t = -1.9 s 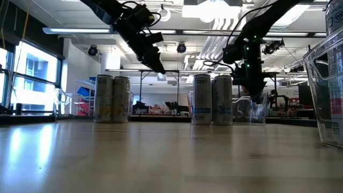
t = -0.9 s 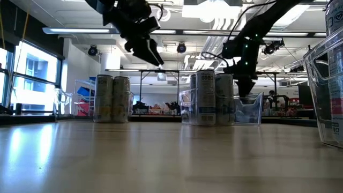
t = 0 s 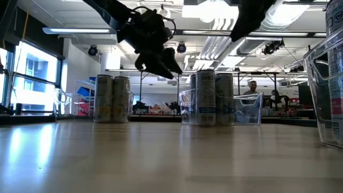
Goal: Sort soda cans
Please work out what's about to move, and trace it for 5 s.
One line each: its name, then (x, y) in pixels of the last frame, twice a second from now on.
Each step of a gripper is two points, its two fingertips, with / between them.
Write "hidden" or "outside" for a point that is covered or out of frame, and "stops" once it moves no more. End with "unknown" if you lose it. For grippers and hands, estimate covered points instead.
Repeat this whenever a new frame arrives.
clear plastic bin with blue-label cans: (221, 108) (221, 108) (222, 108) (224, 108) (224, 108) (222, 108) (216, 108) (210, 108) (204, 107) (198, 107) (197, 107)
robot's left gripper: (182, 67)/(172, 71) (184, 83)/(176, 87) (185, 85)/(179, 90) (186, 79)/(180, 84) (186, 88)/(181, 94) (184, 92)/(181, 96) (181, 92)/(179, 93) (182, 87)/(182, 87) (188, 85)/(188, 85) (182, 88)/(182, 88) (179, 88)/(179, 88)
robot's right gripper: (231, 39)/(232, 42) (247, 5)/(248, 16) (245, 12)/(247, 22) (243, 5)/(245, 18) (242, 4)/(244, 17) (241, 4)/(244, 17) (240, 9)/(243, 21) outside/(242, 15) outside/(245, 1) outside outside

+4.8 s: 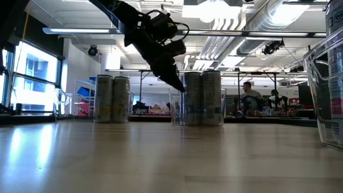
clear plastic bin with orange-label cans: (94, 106) (94, 106) (94, 106) (94, 106) (94, 106) (94, 106) (94, 106) (94, 106) (94, 106) (94, 106) (102, 107)
robot's left gripper: (181, 89)/(181, 89) (175, 70)/(174, 68) (158, 24)/(156, 19) (146, 26)/(142, 22) (137, 38)/(138, 36) (95, 62)/(96, 61) (80, 78)/(81, 78) (100, 68)/(103, 70) (126, 68)/(126, 72) (130, 87)/(132, 91) (132, 88)/(132, 89)
robot's right gripper: outside outside outside outside outside (210, 1)/(210, 6) (141, 53)/(139, 56) (165, 74)/(166, 74) (179, 65)/(181, 62) (177, 59)/(180, 56) (175, 58)/(177, 55)

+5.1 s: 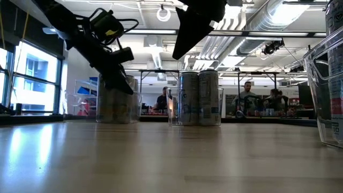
clear plastic bin with blue-label cans: (195, 107) (195, 107) (196, 107) (196, 107) (196, 107) (197, 107) (199, 107) (208, 107) (217, 107) stops
slim can with blue label: (208, 98) (208, 98) (209, 98) (210, 98) (210, 98) (211, 98) (213, 98) (221, 98) (230, 99) stops
slim can with blue label: hidden hidden hidden hidden hidden (188, 100) (189, 100) (194, 100) (200, 100) stops
slim can with blue label: (189, 99) (189, 99) (190, 99) (190, 99) (190, 99) (192, 99) (194, 99) (201, 98) (210, 99) stops
clear plastic bin with orange-label cans: (103, 107) (119, 107) (123, 107) (124, 107) (124, 107) (129, 107) (139, 107) (150, 106) (159, 106) stops
slim can with orange label: (106, 98) (112, 97) (116, 97) (118, 96) (119, 96) (122, 97) (126, 98) hidden (146, 99) stops
slim can with orange label: (123, 99) (132, 96) (134, 96) (134, 95) (134, 95) (134, 96) (134, 96) (142, 97) (150, 97) stops
slim can with orange label: (130, 100) (145, 98) (149, 98) (150, 98) (150, 98) (151, 98) (153, 98) (161, 98) (169, 98) stops
robot's left gripper: (132, 88)/(132, 88) (129, 85)/(129, 85) (128, 79)/(125, 81) (100, 58)/(101, 55) (77, 93)/(77, 93) (90, 99)/(90, 99) (106, 97)/(106, 97) (123, 103)/(123, 103) (119, 87)/(119, 87) (116, 65)/(116, 65) (125, 34)/(125, 34)
robot's right gripper: (175, 58)/(177, 55) (165, 54)/(168, 52) (163, 54)/(165, 52) (163, 53)/(165, 52) (162, 53)/(165, 51) (162, 53)/(164, 52) (162, 53)/(165, 52) (191, 32)/(194, 28) outside outside outside

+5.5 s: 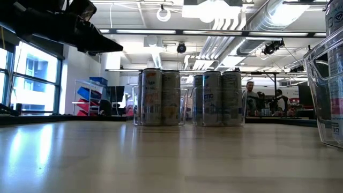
clear plastic bin with pink-striped cans: (328, 90) (328, 90) (327, 90) (327, 90) (327, 90) (327, 90) (327, 90) (327, 90) (325, 89) (322, 89) (319, 88)
slim can with pink stripe: (337, 72) (337, 72) (337, 72) (336, 72) (335, 72) (335, 72) (335, 72) (335, 72) (332, 72) (328, 73) (325, 73)

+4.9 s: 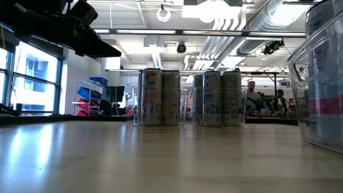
slim can with pink stripe: (340, 67) (338, 69) (335, 72) stops
white can with red stripe: hidden hidden hidden hidden hidden hidden hidden hidden hidden (267, 2) (237, 8)
robot's left gripper: (121, 46)/(121, 46) (121, 46)/(121, 46) (121, 47)/(121, 47) (121, 45)/(121, 45) (122, 39)/(122, 39) outside outside outside outside outside outside

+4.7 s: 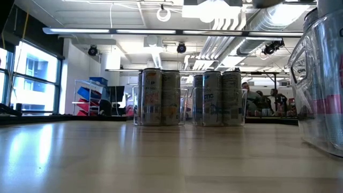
white can with red stripe: (267, 2) (216, 13) (169, 33) (146, 52) (138, 68) (131, 85) (126, 88) (124, 88) (125, 87) (130, 87) (133, 87)
robot's left gripper: outside outside (187, 14)/(186, 7) (152, 56)/(147, 49) (150, 75)/(145, 69) (151, 63)/(144, 53) (138, 37)/(127, 26) (110, 37)/(96, 30) (107, 67)/(95, 61) (118, 75)/(111, 73) (120, 75)/(113, 73)
robot's right gripper: outside outside outside outside outside outside/(143, 1) (121, 32)/(132, 43) (116, 42)/(129, 54) (119, 34)/(131, 46) (112, 48)/(125, 59) (122, 25)/(133, 39)

